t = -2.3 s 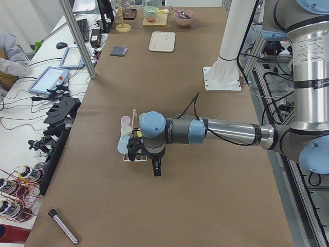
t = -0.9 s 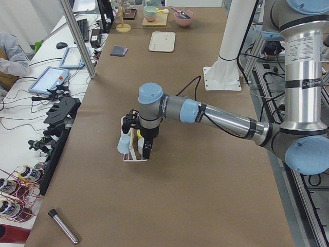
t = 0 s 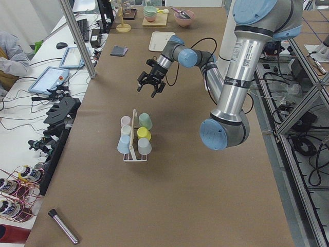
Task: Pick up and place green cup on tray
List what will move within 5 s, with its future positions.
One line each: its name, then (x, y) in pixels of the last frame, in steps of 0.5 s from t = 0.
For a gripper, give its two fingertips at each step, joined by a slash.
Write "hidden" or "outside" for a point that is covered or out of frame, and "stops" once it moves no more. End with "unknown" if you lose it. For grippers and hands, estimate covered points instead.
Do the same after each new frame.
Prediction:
robot's left gripper: (137, 88)/(150, 96) (130, 87)/(140, 97) (130, 99)/(139, 107) (131, 106)/(140, 113) (134, 109)/(142, 117) (134, 103)/(141, 112) (137, 106)/(145, 115) (143, 112)/(151, 121) (143, 113)/(152, 122) (142, 114)/(150, 123) (139, 112)/(146, 122)
robot's right gripper: (164, 3)/outside (162, 10)/(163, 7) (165, 25)/(166, 21) (167, 31)/(167, 27) (168, 33)/(168, 29) (168, 34)/(167, 30) (168, 34)/(168, 32) (168, 33)/(168, 33) (167, 31)/(167, 31) (165, 30)/(165, 30) (163, 28)/(163, 28)

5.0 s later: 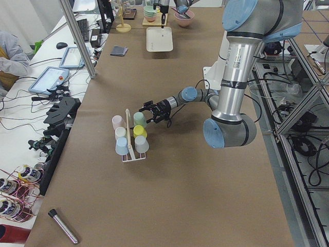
green cup: (140, 120) (138, 119) (137, 119) (137, 119) (137, 119) (137, 119) (137, 118) (138, 115) (142, 109) (145, 102) (152, 91)
cream tray: (159, 39) (153, 46) (147, 54) (146, 61) (148, 69) (150, 74) (152, 76) stops
robot's left gripper: (139, 112)/(146, 122) (138, 114)/(144, 124) (135, 113)/(141, 123) (132, 112)/(138, 123) (132, 114)/(138, 125) (132, 114)/(138, 125) (132, 113)/(137, 124) (131, 113)/(136, 122) (132, 107)/(137, 115) (136, 98)/(141, 107) (153, 90)/(160, 98)
robot's right gripper: (163, 28)/(163, 28) (155, 29)/(155, 29) (151, 40)/(151, 39) (151, 52)/(151, 52) (154, 59)/(154, 59) (157, 62)/(157, 62) (159, 64)/(159, 64) (159, 64)/(159, 64) (158, 64)/(159, 62) (155, 61)/(157, 58) (149, 46)/(151, 43)

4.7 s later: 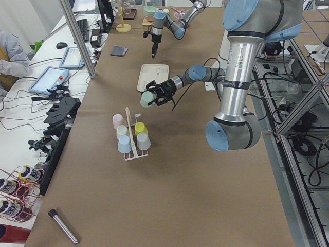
green cup: (147, 99) (156, 85) (165, 70) (168, 64) (169, 61) (163, 64) (158, 68) (152, 70) (150, 70) stops
robot's left gripper: (143, 95)/(149, 104) (157, 85)/(163, 91) (162, 74)/(168, 74) (169, 69)/(174, 65) (166, 69)/(170, 64) (159, 70)/(161, 65) (154, 74)/(156, 69) (152, 77)/(153, 72) (148, 77)/(150, 72) stops
robot's right gripper: (152, 57)/(154, 54) (151, 38)/(154, 35) (158, 24)/(158, 20) (163, 18)/(163, 13) (170, 9)/(169, 5) (174, 5)/(172, 2) (173, 2)/outside stops

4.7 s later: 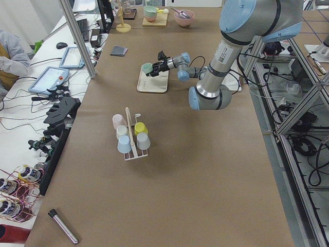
green cup: (148, 69) (149, 70) (151, 72) (152, 72) (153, 72) stops
robot's left gripper: (147, 75)/(148, 70) (148, 77)/(148, 72) (150, 78)/(150, 72) (150, 78)/(150, 73) (151, 78)/(152, 73) (153, 79)/(153, 72) (153, 74)/(153, 67) (154, 68)/(155, 60) (156, 62)/(161, 55) (152, 67)/(157, 60) (140, 79)/(147, 73)

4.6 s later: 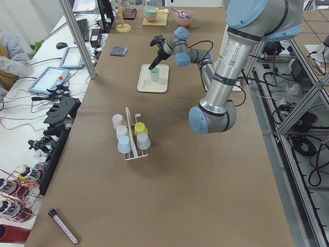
robot's left gripper: (150, 68)/(156, 61) (137, 81)/(145, 75) (125, 102)/(135, 94) (132, 133)/(140, 120) (149, 152)/(155, 136) (150, 166)/(155, 149) (150, 171)/(154, 154) (154, 173)/(157, 155) (154, 172)/(157, 154) (156, 168)/(157, 150) (156, 169)/(157, 151)

